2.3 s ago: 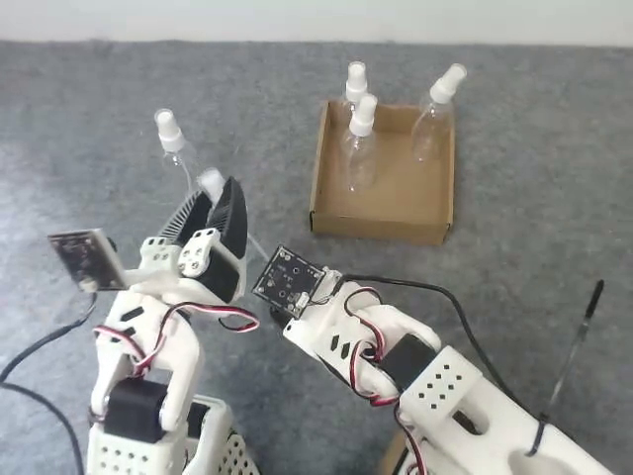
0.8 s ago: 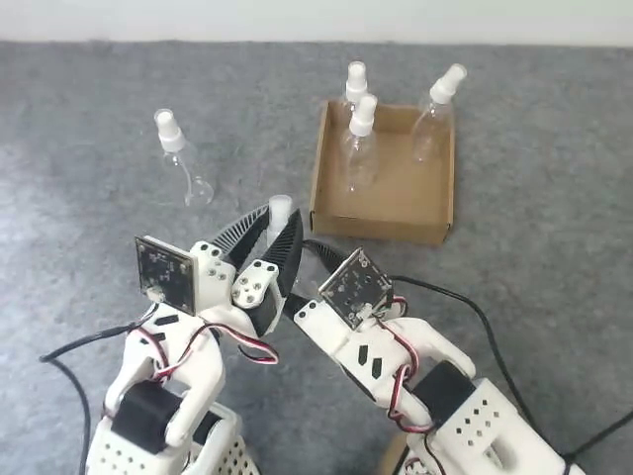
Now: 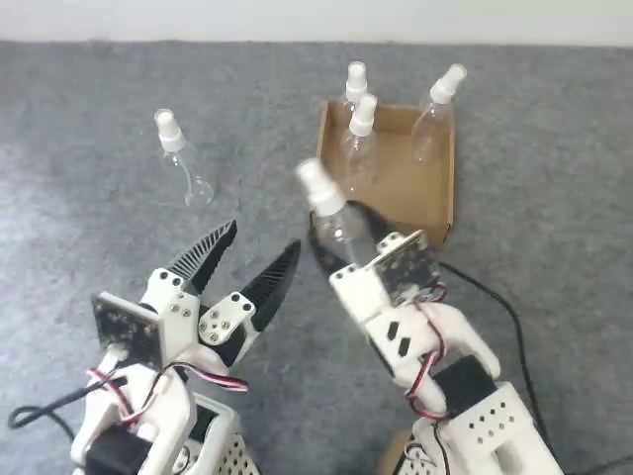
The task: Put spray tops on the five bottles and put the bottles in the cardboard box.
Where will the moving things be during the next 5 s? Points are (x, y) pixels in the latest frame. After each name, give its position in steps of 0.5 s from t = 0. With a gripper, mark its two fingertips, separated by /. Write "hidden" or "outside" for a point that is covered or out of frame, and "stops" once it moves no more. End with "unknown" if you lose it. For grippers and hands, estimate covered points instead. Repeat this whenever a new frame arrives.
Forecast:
white spray top: (320, 188) (326, 105) (284, 92) (275, 133) (414, 85) (434, 97) (428, 108) (425, 115) (424, 116) (423, 115) hidden
clear plastic bottle: (348, 246) (347, 171) (313, 160) (297, 196) (410, 150) (427, 151) (422, 158) (419, 163) stops
left gripper: (235, 220)/(300, 239) (261, 204)/(312, 219) (264, 205)/(324, 230) (269, 203)/(329, 229) (270, 203)/(330, 227) stops
right gripper: (310, 227)/(348, 201) (310, 156)/(359, 132) (274, 151)/(322, 128) (259, 182)/(305, 158) (384, 131)/(435, 121) (405, 120)/(447, 118) (401, 129)/(442, 126) (398, 137)/(439, 134) (397, 137)/(438, 134) (397, 135)/(438, 133) (400, 136)/(448, 134)

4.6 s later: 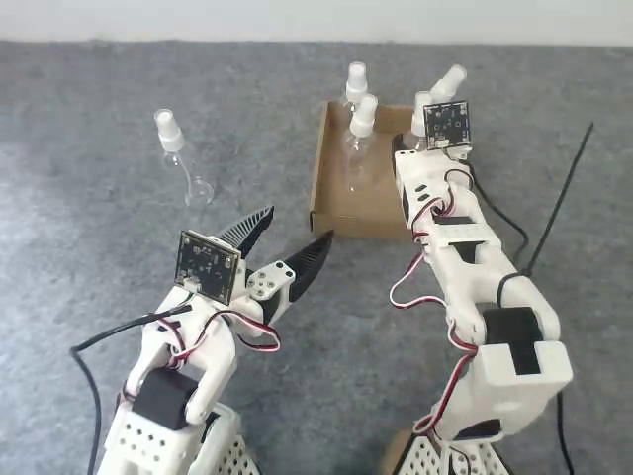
white spray top: (422, 115) hidden hidden hidden hidden (437, 121) stops
clear plastic bottle: (416, 162) (421, 164) (426, 166) stops
left gripper: (274, 206)/(333, 231) (274, 205)/(333, 230) (274, 204)/(333, 229) (274, 204)/(333, 229) (274, 204)/(333, 229) (274, 204)/(333, 229) (265, 202)/(324, 224) (178, 194)/(248, 202) (102, 183)/(178, 180) (123, 190)/(194, 189) (130, 187)/(198, 187)
right gripper: (397, 135)/(438, 133) (401, 136)/(451, 134) (406, 137)/(464, 135) (408, 138)/(477, 136) (408, 138)/(490, 137) (412, 129)/(504, 128) (416, 132)/(509, 128) (424, 176)/(495, 171) (472, 240)/(508, 238) (491, 265)/(511, 264) (482, 264)/(499, 263)

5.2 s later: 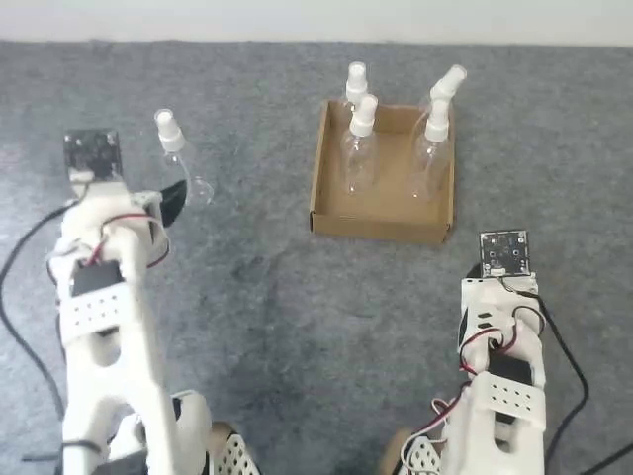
clear bottle with white spray top: (183, 161) (183, 161) (179, 160) (175, 158) (184, 155) (242, 150) (317, 144) (384, 149) (393, 163) (393, 172) (393, 180)
left gripper: (119, 180)/(186, 179) (135, 149)/(199, 148) (142, 150)/(199, 149) (150, 151)/(199, 150) (169, 150)/(212, 150) (234, 143)/(277, 150) (313, 135)/(353, 150) (381, 138)/(414, 156) (390, 149)/(422, 168) (390, 156)/(420, 175) (388, 164)/(418, 183)

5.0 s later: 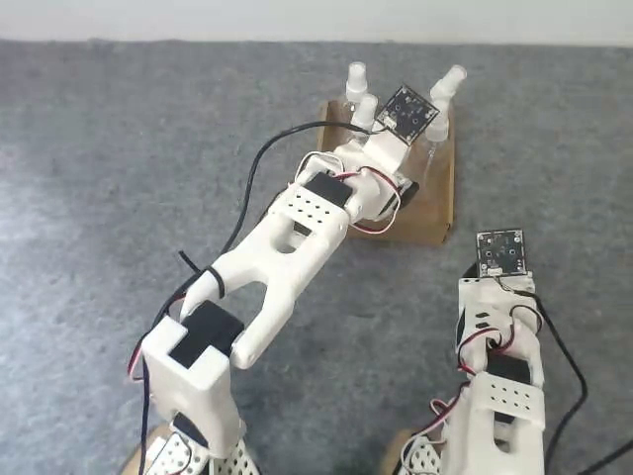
left gripper: (388, 164)/(418, 183) (388, 164)/(424, 187) (388, 161)/(430, 189) (388, 144)/(435, 173) (378, 120)/(435, 152) (291, 133)/(361, 161) (187, 180)/(242, 190) (148, 221)/(181, 219) (168, 240)/(196, 238) (185, 293)/(201, 294) (189, 305)/(204, 306)
right gripper: (476, 262)/(493, 261) (476, 262)/(493, 261) (476, 262)/(493, 261) (476, 262)/(493, 261) (476, 262)/(493, 261) (476, 264)/(492, 263) (467, 272)/(481, 270) (458, 280)/(471, 277) (451, 300)/(464, 296) (450, 319)/(463, 315) (478, 328)/(491, 326)

